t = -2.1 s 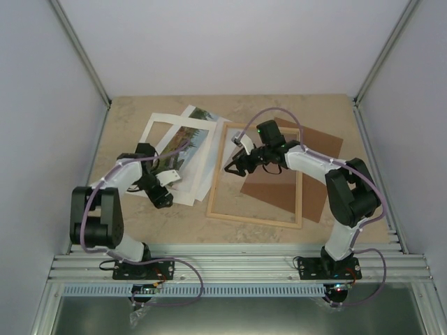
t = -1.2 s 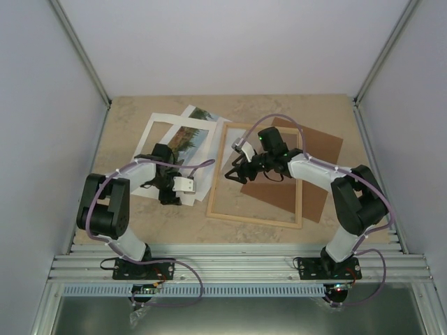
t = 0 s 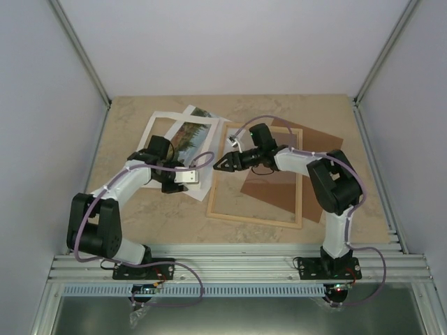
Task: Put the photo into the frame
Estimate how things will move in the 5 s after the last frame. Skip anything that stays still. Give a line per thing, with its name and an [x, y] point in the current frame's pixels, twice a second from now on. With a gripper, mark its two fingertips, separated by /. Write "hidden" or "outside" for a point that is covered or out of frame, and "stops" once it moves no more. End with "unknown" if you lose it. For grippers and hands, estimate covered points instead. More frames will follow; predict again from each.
white mat border: [176, 151] [179, 153] [182, 155] [194, 154] [214, 155] [216, 160] [216, 161] [216, 161] [216, 160] [216, 159] [215, 156]
robot's left gripper: [187, 176]/[187, 189] [192, 177]/[192, 191] [193, 180]/[193, 195] [192, 168]/[195, 192] [188, 162]/[198, 187] [193, 173]/[200, 194] [193, 178]/[196, 200] [203, 181]/[201, 201] [205, 186]/[203, 202] [206, 183]/[203, 203] [207, 186]/[206, 199]
robot's right gripper: [214, 167]/[221, 167] [209, 158]/[212, 161] [212, 156]/[213, 158] [219, 153]/[219, 153] [251, 165]/[251, 165] [250, 163]/[252, 165] [249, 158]/[252, 161] [253, 160]/[259, 164] [255, 161]/[263, 167] stops

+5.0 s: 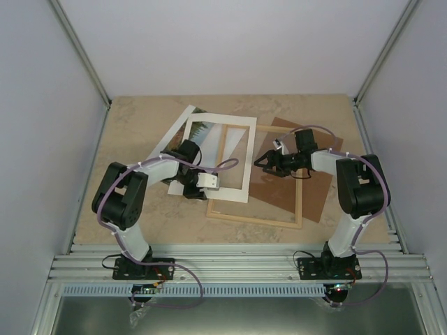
white mat border: [215, 156] [217, 156] [221, 157] [237, 160] [253, 164] [261, 166] [260, 168] [258, 172] stops
robot's left gripper: [207, 186]/[206, 199] [208, 182]/[207, 195] [209, 183]/[207, 199] [201, 162]/[205, 188] [198, 166]/[204, 191] [198, 167]/[204, 191] [199, 167]/[204, 192] [199, 168]/[204, 192] [199, 168]/[203, 193] [196, 165]/[203, 189] [157, 145]/[178, 151]
robot's right gripper: [255, 163]/[263, 170] [252, 165]/[260, 174] [249, 161]/[250, 162] [276, 162]/[276, 162] [285, 170]/[285, 170] [293, 174]/[294, 174] [292, 174]/[292, 174] [290, 177]/[291, 177] [288, 175]/[297, 181] [291, 174]/[306, 180] [275, 153]/[290, 150]

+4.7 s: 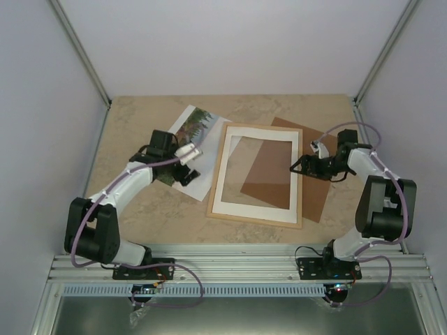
landscape photo: [194, 151] [194, 151] [194, 151] [194, 151] [194, 151] [195, 150] [194, 150] [192, 149] [187, 147] [179, 141] [165, 126]
robot's left gripper: [185, 155]/[199, 174] [142, 156]/[162, 153] [129, 168]/[147, 158] [134, 166]/[149, 157] [146, 162]/[159, 156] [159, 165]/[169, 158] [165, 174]/[171, 168] [160, 165]/[167, 159] [158, 159]/[158, 159] [147, 151]/[147, 151] [133, 131]/[133, 131]
robot's right gripper: [291, 169]/[306, 173] [250, 151]/[262, 143] [189, 165]/[199, 152] [186, 171]/[193, 161] [187, 172]/[194, 161] [187, 171]/[193, 162] [186, 173]/[193, 161] [186, 176]/[194, 165] [187, 175]/[196, 162] [193, 154]/[204, 139] [203, 116]/[210, 87]

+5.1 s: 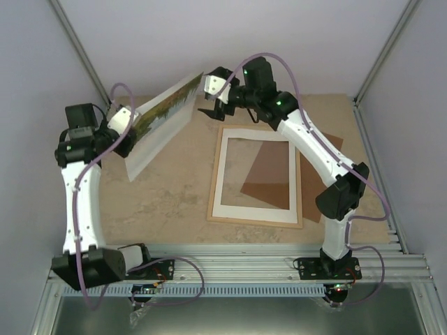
landscape photo: [161, 122] [167, 120] [181, 107] [198, 121] [221, 145] [223, 146] [223, 150] [221, 154] [236, 159] [257, 164] [260, 171]
robot's left gripper: [135, 131]/[135, 132] [131, 131]/[131, 131] [135, 112]/[135, 112] [168, 131]/[168, 131] [199, 168]/[199, 168] [204, 172]/[204, 172] [207, 173]/[207, 174] [185, 147]/[201, 171] [176, 145]/[197, 162] [180, 146]/[199, 163] [182, 149]/[201, 166]
robot's right gripper: [199, 110]/[204, 77] [204, 119]/[215, 92] [225, 106]/[236, 111] [218, 103]/[226, 115] [233, 140]/[244, 157] [238, 148]/[248, 163] [242, 156]/[244, 159] [246, 155]/[246, 156] [266, 157]/[266, 157] [290, 163]/[290, 163] [291, 169]/[291, 169]

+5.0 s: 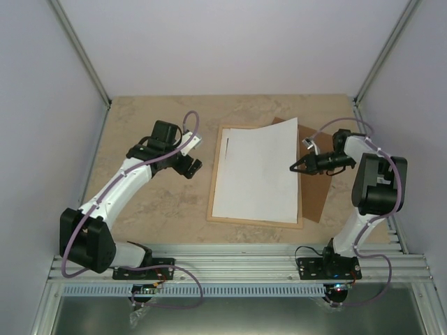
white mat border: [257, 175] [257, 175] [257, 175] [256, 175] [254, 176] [254, 176] [249, 175] [210, 170] [198, 168] [198, 167] [195, 168]
landscape photo: [261, 171] [258, 159] [255, 168] [254, 172] [254, 175] [253, 175] [249, 175] [210, 170] [198, 168] [198, 167] [195, 168]
wooden picture frame: [257, 175] [257, 175] [257, 175] [256, 175] [255, 176] [254, 176] [249, 176] [210, 171] [198, 168] [198, 168] [195, 169]
robot's left gripper: [182, 149]/[201, 166] [182, 149]/[201, 165] [182, 149]/[201, 166] [182, 150]/[201, 166] [182, 151]/[201, 167] [182, 151]/[201, 167] [181, 155]/[200, 169] [166, 160]/[187, 165] [181, 152]/[201, 158] [247, 152]/[264, 161] [243, 161]/[263, 164]
robot's right gripper: [291, 169]/[291, 169] [289, 160]/[289, 160] [285, 168]/[285, 168] [286, 171]/[286, 171] [285, 174]/[289, 176] [296, 169]/[305, 170] [289, 176]/[295, 178] [249, 169]/[253, 171] [256, 153]/[261, 153] [323, 162]/[334, 166] [325, 176]/[338, 182]

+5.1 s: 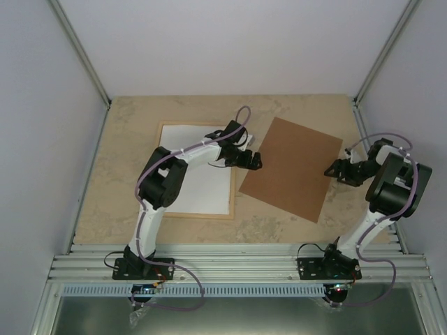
brown backing board: [293, 167] [288, 165] [286, 164] [286, 165] [285, 165] [283, 165] [279, 165] [280, 164] [281, 163] [269, 156] [252, 165]
robot's left gripper: [241, 164]/[261, 167] [244, 166]/[264, 167] [244, 170]/[264, 167] [247, 168]/[264, 161] [248, 170]/[263, 163] [247, 167]/[264, 158] [234, 166]/[255, 159] [241, 166]/[260, 160] [243, 162]/[260, 157] [225, 147]/[243, 141] [205, 162]/[225, 157]
robot's right gripper: [325, 174]/[338, 181] [315, 157]/[325, 161] [315, 158]/[325, 162] [314, 161]/[324, 165] [314, 161]/[324, 165] [310, 160]/[320, 164] [309, 161]/[319, 165] [309, 162]/[318, 166] [309, 162]/[318, 165] [290, 162]/[297, 163] [284, 164]/[291, 167]

